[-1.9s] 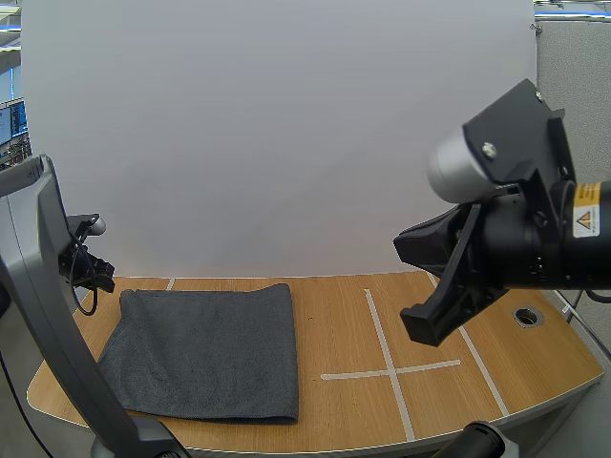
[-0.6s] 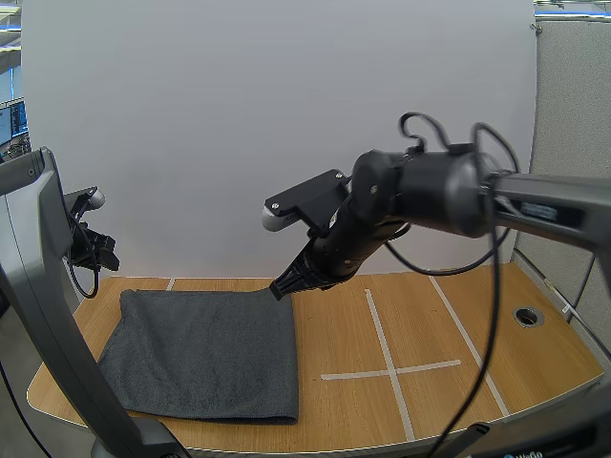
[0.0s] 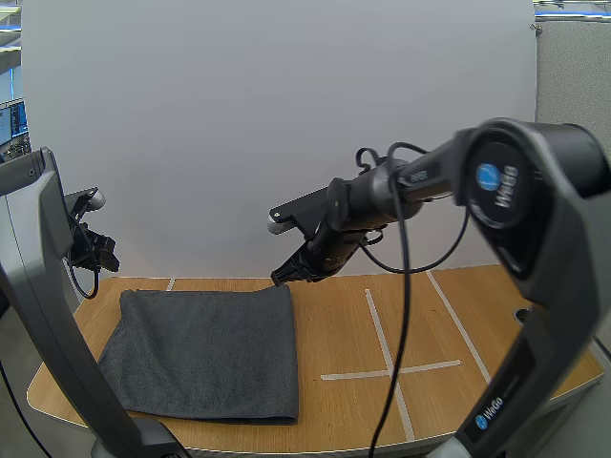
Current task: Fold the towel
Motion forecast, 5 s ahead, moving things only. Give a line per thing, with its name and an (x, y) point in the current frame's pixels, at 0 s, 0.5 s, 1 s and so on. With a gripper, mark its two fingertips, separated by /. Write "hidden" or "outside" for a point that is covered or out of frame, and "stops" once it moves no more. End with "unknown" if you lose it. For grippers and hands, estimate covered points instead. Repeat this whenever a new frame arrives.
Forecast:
dark gray towel: (207, 355) (207, 355) (207, 355) (207, 355) (209, 355) (217, 354) (225, 353) (227, 354) stops
robot's left gripper: (97, 266)/(117, 265) (97, 267)/(117, 266) (97, 267)/(116, 266) (106, 266)/(107, 266) (106, 266)/(107, 266) (106, 266)/(107, 266) (106, 266)/(107, 266) (113, 277)/(113, 277) (155, 329)/(155, 329) (148, 347)/(148, 347) (147, 347)/(147, 347)
robot's right gripper: (308, 277)/(308, 277) (285, 294)/(307, 285) (280, 297)/(304, 288) (281, 294)/(299, 288) (286, 297)/(293, 295) (291, 297)/(291, 296) (319, 296)/(319, 296) (322, 299)/(323, 299) (322, 299)/(323, 299) (323, 300)/(324, 299) (336, 300)/(336, 300)

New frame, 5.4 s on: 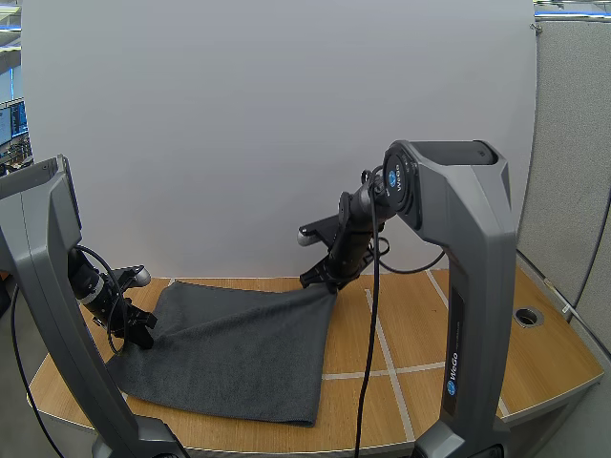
robot's left gripper: (147, 347)/(147, 347) (147, 347)/(147, 347) (148, 346)/(148, 346) (148, 346)/(148, 346) (148, 346)/(148, 346) (148, 346)/(148, 346) (148, 347)/(148, 347) (147, 309)/(147, 309) (138, 250)/(138, 250) (136, 238)/(136, 238) (136, 238)/(136, 238)
robot's right gripper: (333, 288)/(341, 285) (311, 262)/(319, 260) (258, 298)/(258, 298) (259, 293)/(259, 293) (263, 292)/(263, 292) (261, 289)/(261, 289) (267, 268)/(267, 268) (329, 287)/(329, 287) (315, 312)/(346, 312) (302, 328)/(332, 332) (304, 340)/(334, 342)

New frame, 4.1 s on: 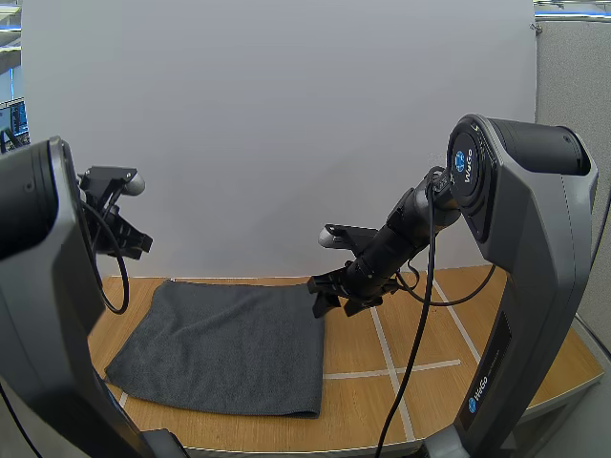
dark gray towel: (228, 349) (228, 350) (228, 350) (228, 350) (240, 351) (261, 352) (297, 352) (307, 351) (315, 348) stops
robot's right gripper: (310, 311)/(341, 313) (302, 333)/(332, 336) (303, 338)/(332, 342) (284, 339)/(309, 342) (304, 343)/(305, 343) (361, 333)/(361, 333) (397, 333)/(398, 333) (395, 331)/(395, 331) (395, 300)/(396, 300) (396, 316)/(397, 316) (382, 313)/(415, 313)

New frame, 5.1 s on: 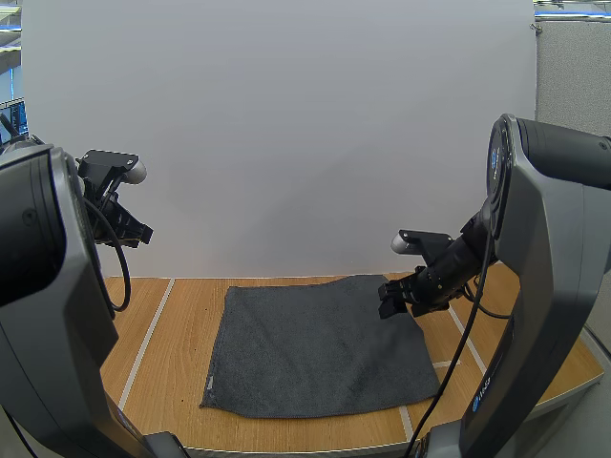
dark gray towel: (318, 350) (318, 350) (318, 350) (318, 350) (318, 350) (318, 350) (318, 350) (318, 350) (314, 349) (309, 347) (300, 347)
robot's left gripper: (136, 239)/(136, 239) (133, 224)/(133, 224) (179, 192)/(179, 192) (198, 185)/(198, 185) (198, 186)/(198, 186) (214, 220)/(214, 220) (198, 214)/(198, 214) (199, 214)/(199, 214) (198, 198)/(198, 198) (197, 179)/(197, 179) (182, 164)/(182, 164)
robot's right gripper: (383, 307)/(417, 307) (390, 290)/(424, 291) (383, 279)/(411, 282) (377, 276)/(403, 280) (375, 280)/(400, 284) (377, 276)/(402, 279) (367, 281)/(390, 284) (376, 285)/(377, 285) (363, 260)/(363, 260) (328, 255)/(329, 255) (277, 263)/(278, 263)

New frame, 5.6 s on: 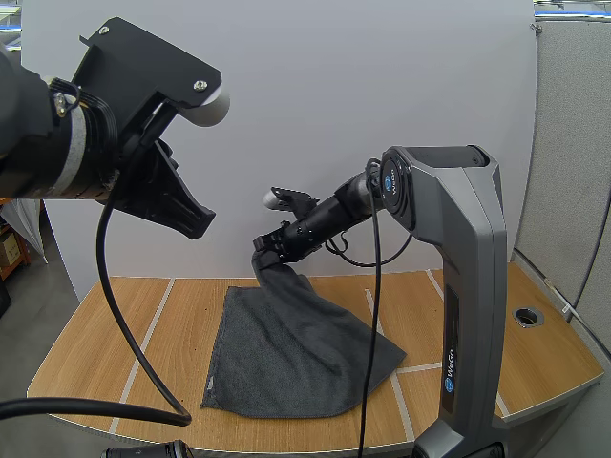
robot's left gripper: (169, 172)/(169, 172) (169, 172)/(169, 172) (169, 172)/(169, 172) (169, 172)/(169, 172) (169, 172)/(169, 172) (170, 171)/(170, 171) (170, 171)/(170, 171) (181, 194)/(181, 194) (206, 210)/(206, 210) (211, 233)/(211, 233) (211, 233)/(211, 233)
robot's right gripper: (259, 264)/(259, 264) (243, 266)/(244, 266) (244, 281)/(245, 281) (230, 289)/(255, 282) (274, 267)/(300, 260) (357, 271)/(369, 268) (383, 310)/(383, 310) (389, 336)/(389, 336) (414, 325)/(414, 325) (467, 264)/(467, 264) (427, 265)/(427, 265)

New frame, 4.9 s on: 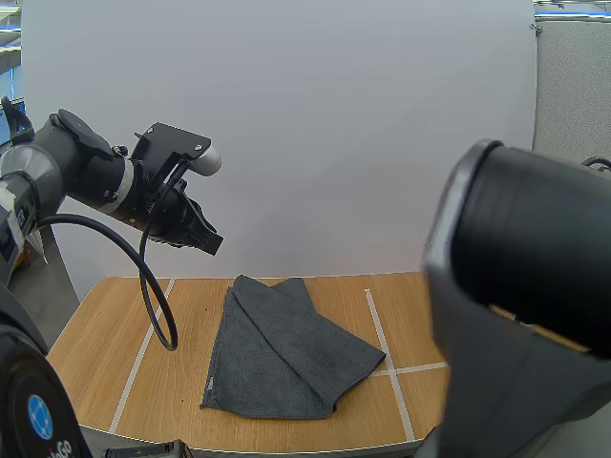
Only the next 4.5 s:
robot's left gripper: (211, 233)/(211, 233) (211, 233)/(211, 233) (211, 233)/(211, 233) (213, 232)/(213, 232) (232, 228)/(232, 228) (291, 308)/(291, 308) (339, 306)/(335, 337) (368, 324)/(357, 357) (366, 325)/(354, 357) (371, 335)/(359, 364)
robot's right gripper: (451, 252)/(451, 252) (366, 258)/(366, 258) (422, 231)/(422, 231) (451, 261)/(451, 261) (460, 263)/(460, 263) (461, 263)/(461, 263) (492, 253)/(492, 253) (501, 226)/(501, 226) (465, 279)/(465, 279) (457, 284)/(457, 284)

